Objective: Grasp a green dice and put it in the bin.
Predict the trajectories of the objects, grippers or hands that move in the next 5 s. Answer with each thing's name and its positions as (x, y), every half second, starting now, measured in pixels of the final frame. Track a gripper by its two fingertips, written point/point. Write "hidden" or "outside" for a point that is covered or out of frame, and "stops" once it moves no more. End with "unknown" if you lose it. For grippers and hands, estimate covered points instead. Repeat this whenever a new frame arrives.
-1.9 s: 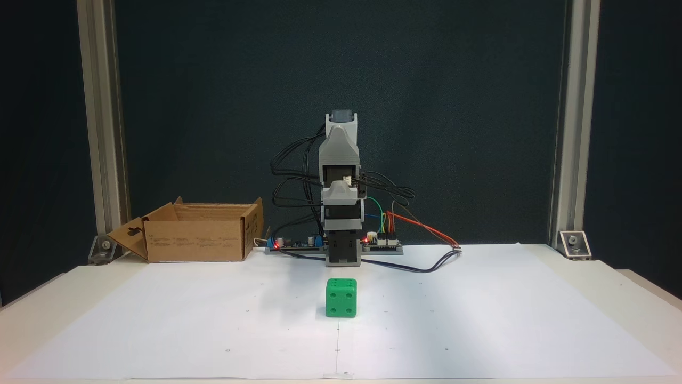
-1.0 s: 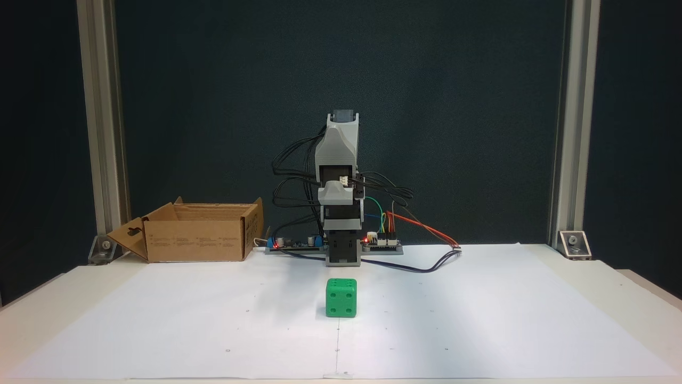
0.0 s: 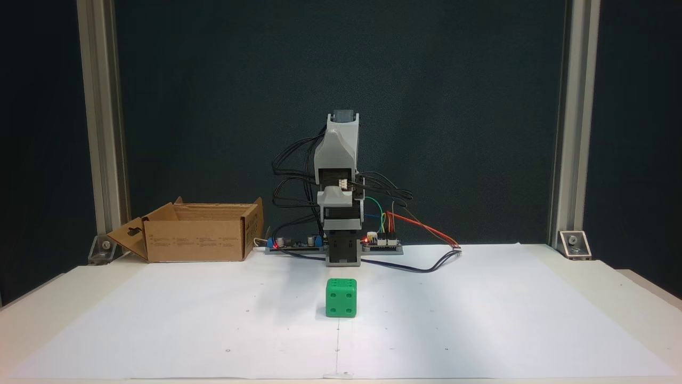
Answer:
gripper: (339, 113)/(337, 151) (336, 132)/(336, 180) (341, 128)/(341, 174) (339, 158)/(340, 189) (337, 204)/(338, 221) (336, 218)/(337, 232) (339, 255)/(340, 262) (338, 282)/(340, 283) (337, 310)/(339, 304) (337, 320)/(339, 311) (337, 324)/(340, 316)

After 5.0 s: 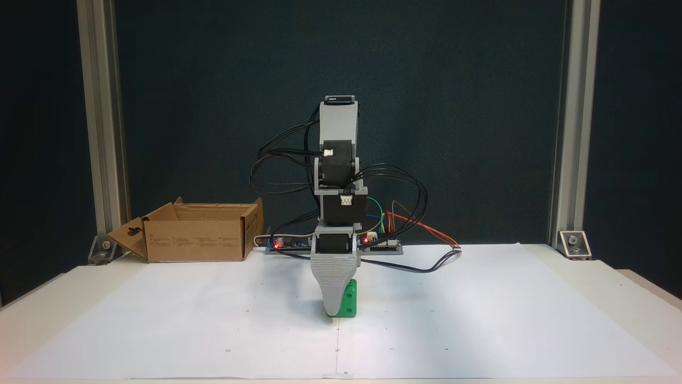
green dice: (341, 298) (341, 296) (310, 256) (259, 190) (211, 148) (211, 180) hidden hidden hidden hidden hidden
gripper: (337, 324)/(340, 316) (341, 325)/(343, 320) (335, 306)/(339, 305) (301, 177)/(308, 192) (173, 116)/(183, 132) (175, 159)/(188, 170) (169, 191)/(191, 201) (149, 137)/(171, 161) (190, 63)/(210, 110) (311, 125)/(319, 172) (327, 165)/(333, 211)

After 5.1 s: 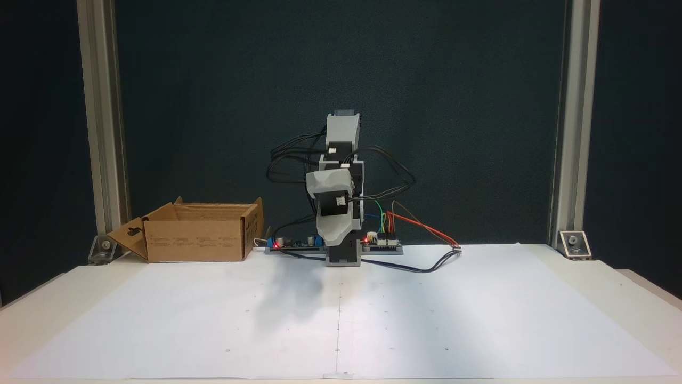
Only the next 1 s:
gripper: (328, 147)/(333, 196) (331, 126)/(335, 172) (334, 110)/(337, 147)

